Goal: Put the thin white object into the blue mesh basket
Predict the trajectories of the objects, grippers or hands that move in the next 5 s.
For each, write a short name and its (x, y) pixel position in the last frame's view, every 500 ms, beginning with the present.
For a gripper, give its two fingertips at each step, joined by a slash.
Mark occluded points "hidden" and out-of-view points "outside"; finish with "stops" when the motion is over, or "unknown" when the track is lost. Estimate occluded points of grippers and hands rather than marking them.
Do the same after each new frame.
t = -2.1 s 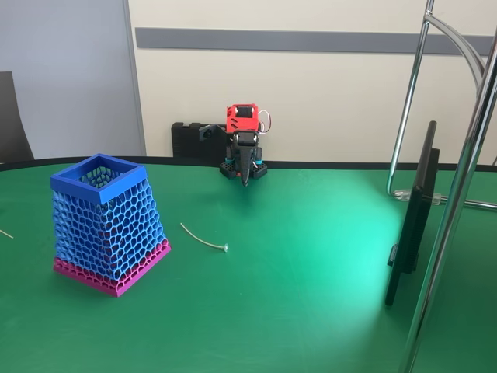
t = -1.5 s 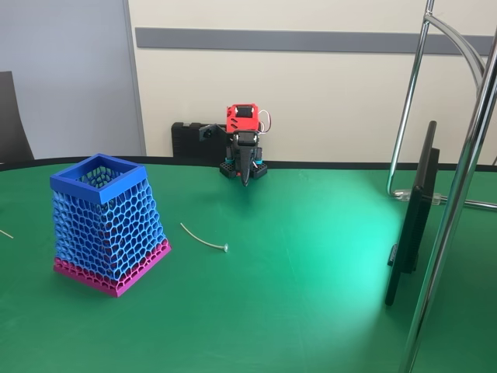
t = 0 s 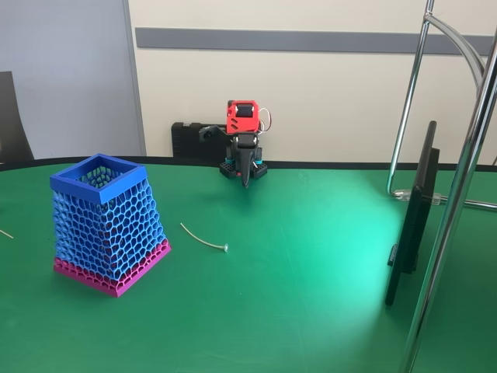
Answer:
gripper: (245, 188)/(245, 188) (244, 188)/(244, 188) (236, 195)/(236, 195) (225, 212)/(225, 212) (224, 226)/(220, 229) (222, 238)/(218, 241) (222, 243)/(218, 246) stops

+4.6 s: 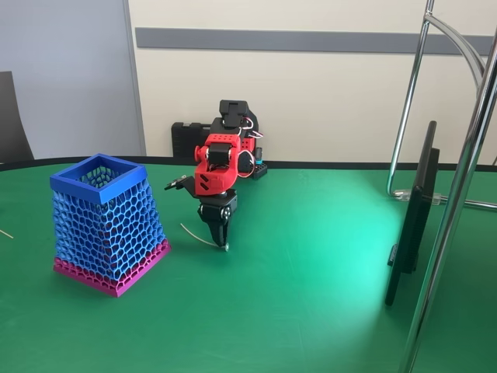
thin white curved stick with disc head: (206, 240) (205, 240) (207, 239) (208, 239) (210, 240) (207, 245) (207, 245) (207, 245) (207, 244) (207, 244) (179, 198)
gripper: (221, 246)/(221, 246) (222, 247)/(220, 250) (222, 248)/(218, 252) (222, 247)/(222, 247) (229, 239)/(229, 239) (232, 235)/(230, 237) (233, 245)/(227, 251) (231, 247)/(225, 252) (229, 247)/(225, 250) (230, 246)/(229, 247) (233, 205)/(232, 205)

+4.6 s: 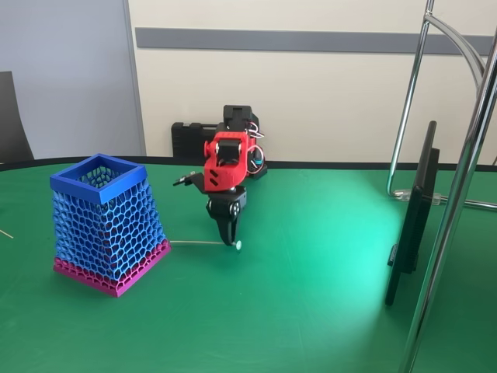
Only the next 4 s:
thin white curved stick with disc head: (207, 244) (172, 187) (135, 143) (121, 148) hidden hidden hidden hidden hidden
gripper: (230, 245)/(229, 246) (230, 195)/(230, 195) (155, 139)/(154, 138) (131, 147)/(130, 146) (107, 138)/(99, 131) (161, 138)/(161, 138) (231, 177)/(231, 177) (239, 189)/(239, 189) (240, 186)/(240, 186)

